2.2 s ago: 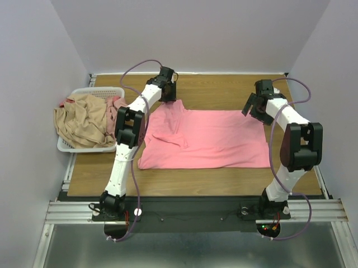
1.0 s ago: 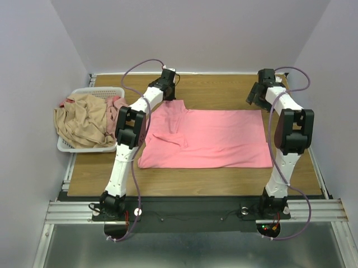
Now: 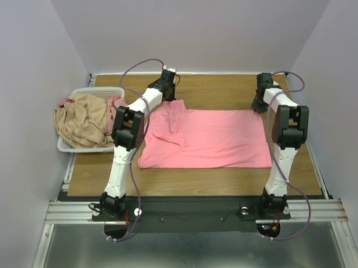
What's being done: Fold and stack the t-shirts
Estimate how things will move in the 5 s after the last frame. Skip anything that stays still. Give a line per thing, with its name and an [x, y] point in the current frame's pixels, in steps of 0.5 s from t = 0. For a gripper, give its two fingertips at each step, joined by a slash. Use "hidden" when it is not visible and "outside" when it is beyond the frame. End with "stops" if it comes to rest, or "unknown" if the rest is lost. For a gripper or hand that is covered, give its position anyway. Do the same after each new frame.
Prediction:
pink t-shirt: [202, 138] [202, 138] [202, 139] [204, 142] [204, 146] [204, 148] [204, 145] [204, 139] [204, 141] [204, 145] [204, 147]
left gripper: [169, 101]/[172, 100] [168, 102]/[171, 102] [167, 112]/[169, 111] [164, 123]/[167, 122] [157, 131]/[160, 129] [154, 134]/[157, 132] [155, 122]/[158, 120] [155, 106]/[158, 105] [152, 111]/[155, 109] [149, 129]/[152, 127] [146, 147]/[152, 142]
right gripper: [255, 109]/[260, 112] [256, 111]/[260, 113] [259, 116]/[262, 118] [262, 121]/[265, 123] [267, 125]/[270, 127] [269, 128]/[273, 130] [266, 120]/[269, 122] [264, 110]/[268, 112] [263, 114]/[267, 116] [264, 125]/[267, 127] [261, 134]/[269, 139]

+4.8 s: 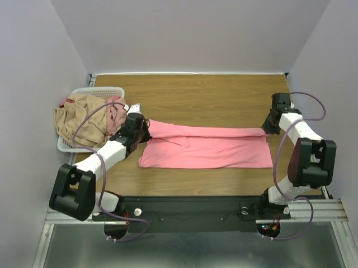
pink t-shirt: [204, 147] [204, 147] [205, 148] [205, 148] [205, 148] [205, 149] [204, 152] stops
left gripper: [148, 140]/[151, 138] [145, 150]/[156, 144] [161, 136]/[174, 131] [167, 128]/[180, 125] [170, 132]/[176, 131] [173, 140]/[177, 138] [174, 157]/[179, 155] [171, 166]/[185, 160] [157, 153]/[179, 142] [150, 160]/[174, 146] [153, 165]/[177, 152]
right gripper: [264, 131]/[267, 133] [256, 137]/[269, 144] [240, 136]/[258, 143] [233, 140]/[252, 146] [233, 140]/[252, 147] [234, 141]/[253, 148] [234, 142]/[253, 148] [234, 142]/[253, 148] [234, 142]/[253, 148] [234, 140]/[254, 147] [234, 136]/[253, 143]

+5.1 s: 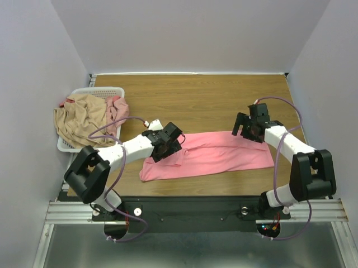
pink t-shirt: [204, 154] [204, 146] [197, 140] [190, 145] [190, 140] stops
left gripper: [156, 161]/[181, 149] [158, 135]/[181, 124] [175, 103]/[192, 95] [178, 100]/[194, 90] [185, 96]/[200, 87] [194, 83]/[210, 76] [169, 127]/[182, 140] [158, 168]/[172, 180] [162, 194]/[174, 189] [169, 194]/[173, 192] [172, 192]/[175, 189]
right gripper: [234, 134]/[253, 141] [229, 142]/[249, 148] [203, 168]/[223, 173] [188, 184]/[208, 185] [181, 178]/[200, 180] [187, 175]/[206, 178] [197, 181]/[216, 185] [204, 186]/[221, 191] [205, 186]/[221, 191] [207, 187]/[219, 191] [212, 189]/[215, 191]

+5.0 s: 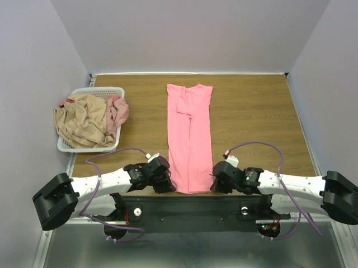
pink t-shirt: [190, 138] [190, 131] [190, 122] [190, 119] stops
left gripper: [172, 192]/[175, 189] [175, 168]/[178, 166] [172, 138]/[174, 136] [170, 123]/[173, 120] [172, 117]/[175, 114] [171, 117]/[174, 114] [169, 120]/[173, 117] [167, 131]/[176, 126] [166, 141]/[176, 135] [168, 145]/[171, 142] [168, 146]/[171, 143]
right gripper: [212, 189]/[215, 191] [205, 164]/[208, 167] [205, 137]/[207, 140] [204, 124]/[207, 126] [204, 119]/[207, 121] [204, 117]/[207, 119] [203, 117]/[207, 119] [202, 120]/[212, 124] [199, 122]/[214, 125] [196, 116]/[211, 120] [197, 116]/[211, 120]

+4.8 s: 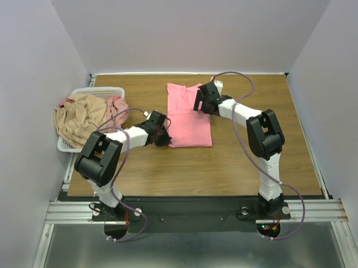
pink t-shirt: [190, 116] [188, 117] [187, 119] [186, 123] [188, 131] [190, 125] [190, 122] [189, 119] stops
left gripper: [168, 145]/[171, 142] [167, 147]/[170, 145] [167, 150]/[170, 148] [167, 155]/[169, 153] [169, 158]/[172, 156] [168, 134]/[171, 132] [164, 113]/[166, 111] [166, 107]/[168, 104] [159, 108]/[175, 100] [148, 123]/[161, 135] [140, 129]/[153, 148]
right gripper: [195, 110]/[210, 114] [200, 128]/[213, 131] [205, 145]/[215, 148] [209, 152]/[213, 154] [213, 149]/[215, 151] [210, 122]/[213, 125] [205, 104]/[208, 107] [205, 99]/[208, 102] [200, 102]/[216, 107] [204, 113]/[215, 115] [208, 116]/[214, 118]

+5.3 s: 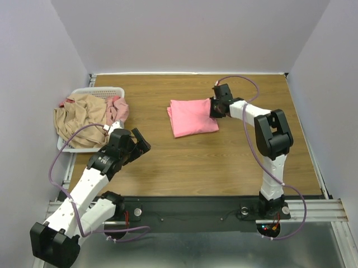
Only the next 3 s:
pink t-shirt: [193, 118] [248, 98] [258, 93] [262, 93] stops
left gripper: [136, 129]/[150, 147] [140, 122]/[152, 142] [143, 114]/[154, 133] [142, 111]/[152, 130] [137, 113]/[149, 133] [131, 119]/[145, 138] [126, 121]/[142, 140]
right gripper: [211, 116]/[214, 117] [259, 91]/[262, 93] [268, 89]/[271, 91] [271, 88]/[281, 91] [260, 96]/[276, 101] [246, 121]/[261, 128] [248, 138]/[264, 146]

